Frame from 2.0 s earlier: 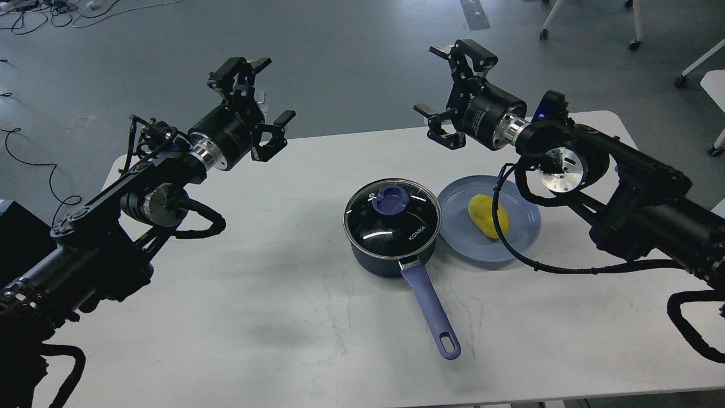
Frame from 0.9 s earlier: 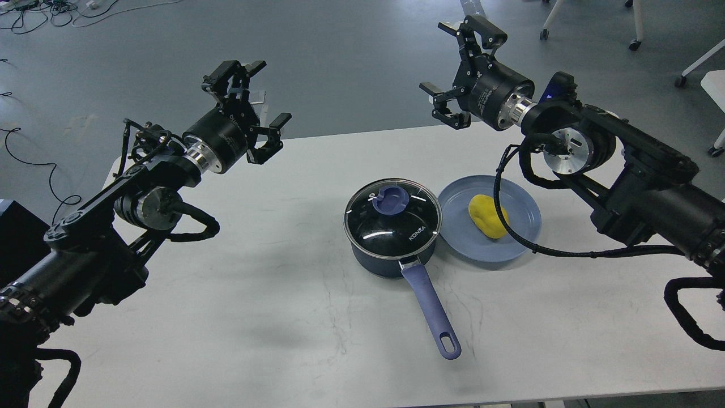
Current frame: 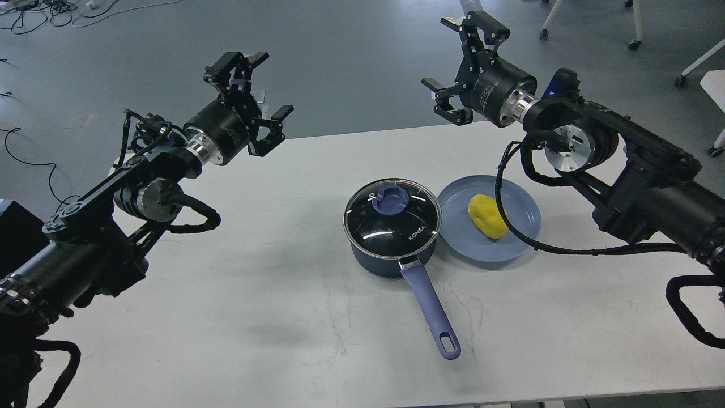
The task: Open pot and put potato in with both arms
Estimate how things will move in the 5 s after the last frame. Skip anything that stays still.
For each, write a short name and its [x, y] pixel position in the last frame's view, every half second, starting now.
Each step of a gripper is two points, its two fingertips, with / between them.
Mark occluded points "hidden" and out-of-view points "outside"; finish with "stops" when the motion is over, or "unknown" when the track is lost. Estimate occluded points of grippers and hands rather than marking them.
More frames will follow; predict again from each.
glass lid with blue knob: [392, 218] [392, 218] [392, 218] [392, 218] [392, 218] [392, 218] [392, 218] [392, 218] [394, 214] [397, 209] [397, 202]
robot's left gripper: [265, 54]/[290, 103] [251, 10]/[253, 59] [353, 43]/[319, 36] [394, 173]/[367, 131] [414, 198]/[388, 155] [415, 213]/[388, 176] [409, 218]/[382, 184] [409, 221]/[382, 188] [409, 224]/[392, 203] [407, 219]/[393, 201] [406, 206]/[392, 189]
robot's right gripper: [440, 20]/[421, 76] [447, 16]/[427, 72] outside/[455, 56] outside/[485, 36] [556, 5]/[526, 60] [555, 13]/[527, 66] [556, 14]/[527, 67] [556, 14]/[528, 67] [557, 17]/[529, 70] stops

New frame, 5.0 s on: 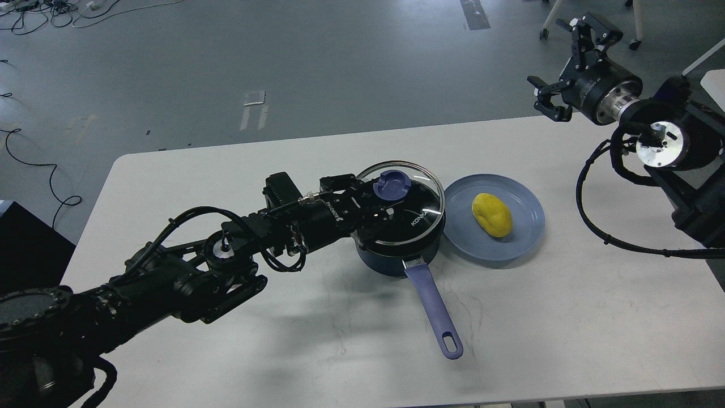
glass lid with blue knob: [399, 203] [351, 175] [297, 178] [276, 215] [257, 251] [261, 256] stops
robot's left gripper: [407, 207]/[392, 189] [360, 178]/[345, 161] [306, 179]/[291, 164] [274, 227]/[258, 215] [269, 254]/[244, 237] [273, 261]/[242, 240] [264, 204]/[231, 190] [218, 92]/[191, 105] [245, 36]/[254, 85] [248, 47]/[267, 97] [215, 42]/[236, 92]
robot's right gripper: [556, 20]/[528, 73] [556, 21]/[528, 73] [553, 21]/[525, 74] [545, 21]/[517, 73] [549, 18]/[521, 71] [550, 19]/[522, 72] [550, 18]/[522, 71] [542, 21]/[516, 74] [515, 48]/[527, 89] [498, 186]/[530, 180] [469, 216]/[499, 206]

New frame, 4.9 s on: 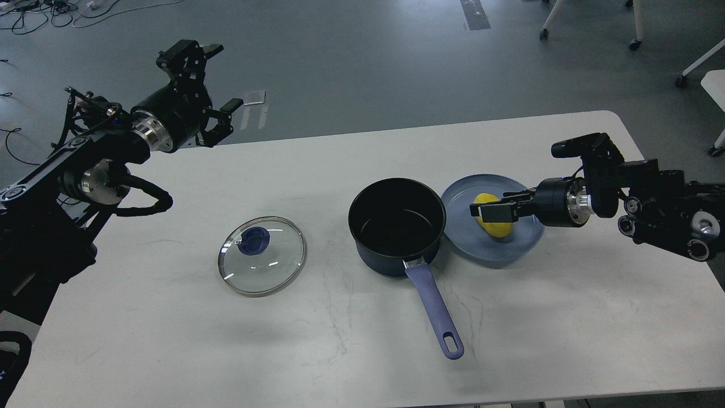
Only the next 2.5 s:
yellow potato: [493, 215] [487, 216] [484, 215] [472, 160] [385, 170] [383, 220]
robot's left gripper: [217, 44]/[239, 94] [206, 40]/[228, 91] [204, 50]/[226, 99] [205, 53]/[226, 101] [202, 48]/[225, 97] [186, 45]/[210, 95]
robot's right gripper: [470, 214]/[501, 204] [476, 230]/[500, 217] [481, 225]/[488, 221] [472, 173]/[472, 173] [386, 175]/[386, 175] [369, 218]/[395, 191]

